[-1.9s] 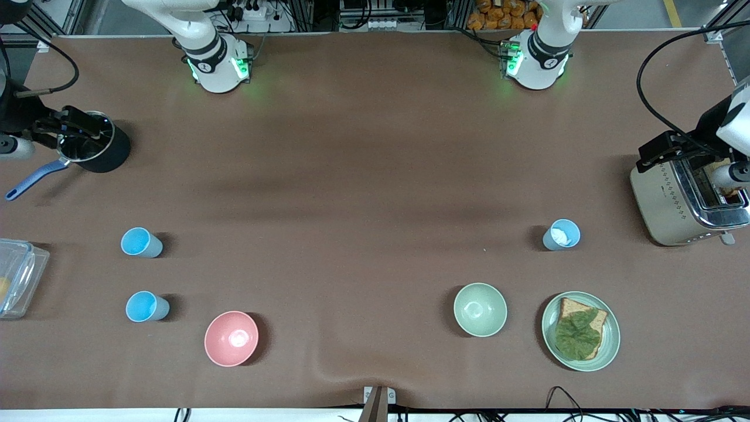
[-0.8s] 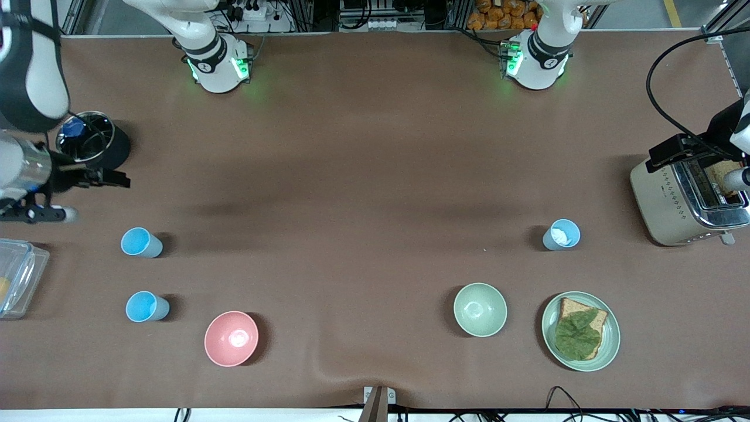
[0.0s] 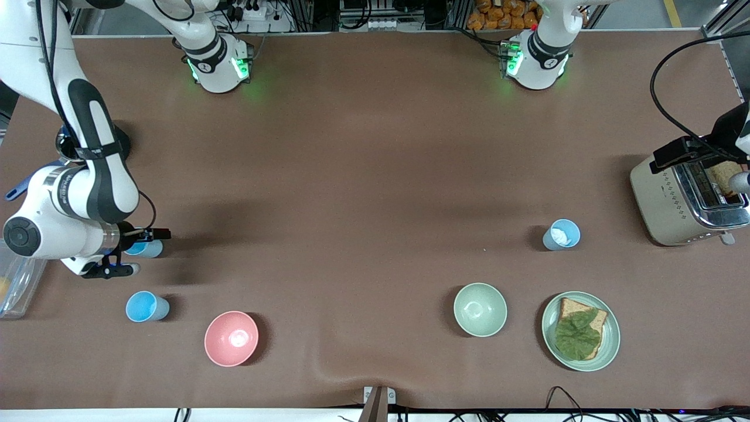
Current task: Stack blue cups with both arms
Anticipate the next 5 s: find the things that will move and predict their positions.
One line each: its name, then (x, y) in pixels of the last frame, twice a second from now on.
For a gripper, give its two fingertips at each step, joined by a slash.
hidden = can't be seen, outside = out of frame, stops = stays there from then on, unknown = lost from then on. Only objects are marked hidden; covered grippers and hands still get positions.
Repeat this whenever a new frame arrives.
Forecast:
blue cup: (142, 243) (142, 243) (138, 239) (135, 234) (134, 232) (133, 230) (132, 230) (132, 230) (139, 227) (162, 218) (183, 211)
pale blue cup: (561, 234) (561, 234) (561, 234) (561, 234) (561, 234) (561, 234) (561, 235) (559, 235) (543, 236) (497, 228) (444, 216)
robot's left gripper: (654, 170)/(701, 164) (650, 172)/(697, 167) (635, 184)/(678, 179) (614, 217)/(652, 212) (586, 233)/(619, 228) (574, 238)/(604, 233) (567, 237)/(596, 233) (563, 236)/(572, 235) (557, 241)/(558, 241) (506, 231)/(508, 231) (451, 215)/(452, 215)
robot's right gripper: (136, 236)/(166, 234) (140, 238)/(166, 236) (153, 237)/(156, 236) (143, 232)/(145, 232) (143, 229)/(144, 229) (141, 227)/(143, 227) (141, 227)/(143, 226) (141, 227)/(143, 226) (144, 225)/(146, 225) (172, 213)/(174, 213) (191, 209)/(193, 209)

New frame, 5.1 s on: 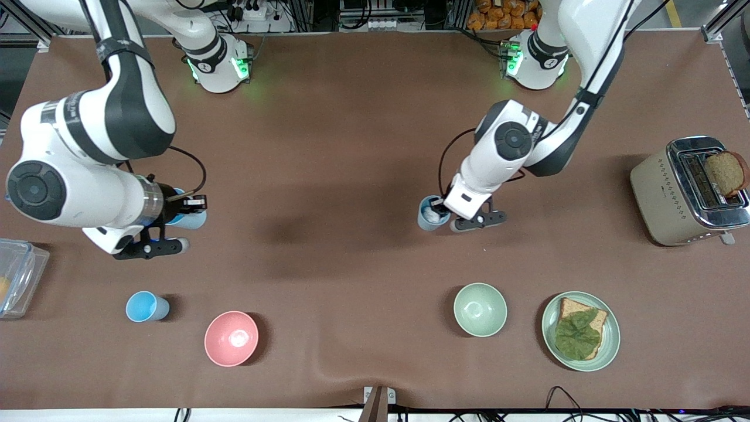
blue cup: (187, 210) (199, 208) (221, 200) (270, 188) (328, 191) (369, 200) (383, 199) (391, 202) (393, 203) (399, 203) (400, 203)
pale blue cup: (434, 213) (408, 210) (401, 211) stops
robot's left gripper: (442, 214)/(443, 213) (415, 209)/(416, 209) (405, 212)/(416, 210) (405, 212)/(437, 205) (478, 233)/(513, 222) (572, 231)/(613, 222) (615, 197)/(662, 185) (636, 180)/(683, 172) (640, 172)/(685, 165) (620, 169)/(665, 164) (619, 169)/(665, 164)
robot's right gripper: (197, 208)/(199, 208) (209, 205)/(211, 205) (225, 200)/(227, 200) (274, 184)/(276, 184) (351, 185)/(353, 184) (383, 196)/(384, 195) (398, 192)/(400, 192) (402, 195)/(404, 195) (401, 197)/(405, 196) (391, 197)/(419, 191) (327, 204)/(364, 197)

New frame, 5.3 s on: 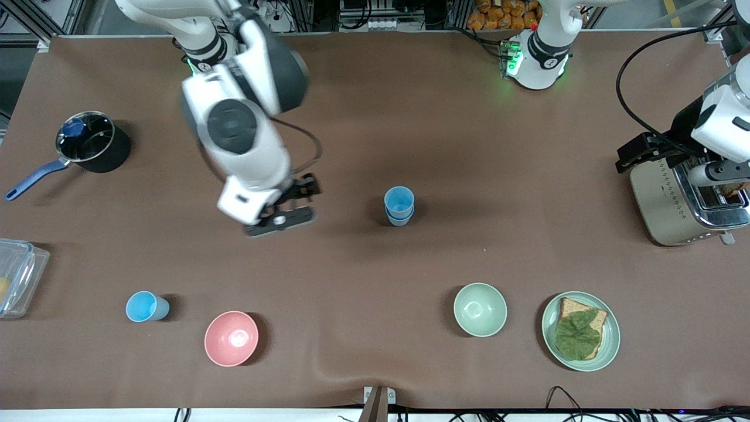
robot's left gripper: (620, 169)/(666, 164) (621, 170)/(666, 165) (618, 170)/(664, 165) (619, 170)/(664, 165) (616, 172)/(660, 168) (621, 174)/(665, 169) (619, 177)/(664, 171) (614, 185)/(657, 179) (599, 194)/(642, 190) (582, 200)/(625, 195) (588, 203)/(630, 198)
robot's right gripper: (265, 210)/(304, 199) (142, 192)/(184, 183) (95, 159)/(140, 151) (85, 159)/(131, 151) (80, 154)/(127, 146) (69, 149)/(117, 141) stops

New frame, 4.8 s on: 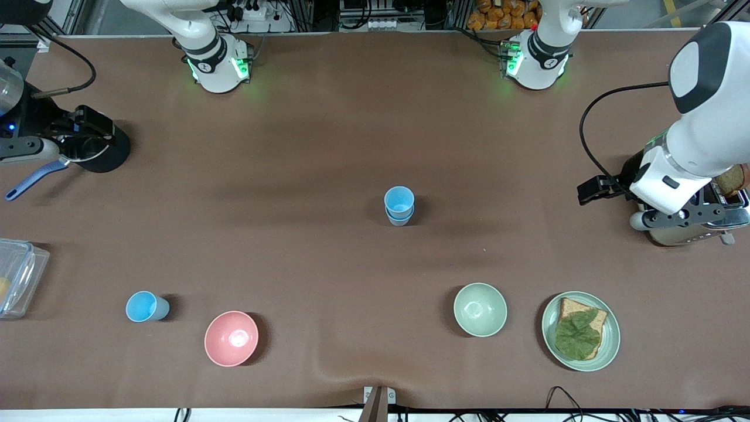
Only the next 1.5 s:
robot's left gripper: (582, 201)/(624, 196) (596, 204)/(639, 199) (620, 192)/(664, 185) (633, 174)/(679, 165)

